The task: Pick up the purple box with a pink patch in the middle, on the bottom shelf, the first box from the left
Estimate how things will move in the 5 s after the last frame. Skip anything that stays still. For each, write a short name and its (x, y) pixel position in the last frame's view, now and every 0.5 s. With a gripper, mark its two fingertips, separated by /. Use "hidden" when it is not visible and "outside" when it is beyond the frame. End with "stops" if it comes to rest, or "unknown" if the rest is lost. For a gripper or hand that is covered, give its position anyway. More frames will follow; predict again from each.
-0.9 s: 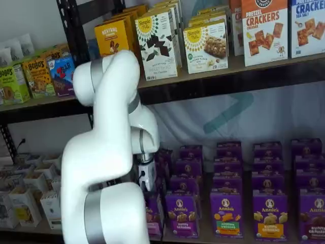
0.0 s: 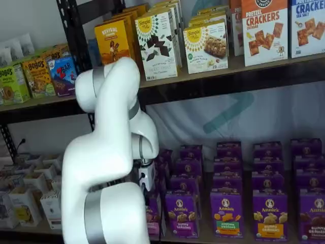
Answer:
gripper: (147, 204)/(152, 188) (150, 206)/(155, 191) (151, 210)/(156, 195) (151, 212)/(156, 197) (152, 212)/(156, 200) (152, 212)/(155, 202) (151, 213)/(155, 202) (151, 211)/(154, 204) (151, 210)/(154, 203) (150, 211)/(152, 205) (150, 210)/(152, 205)

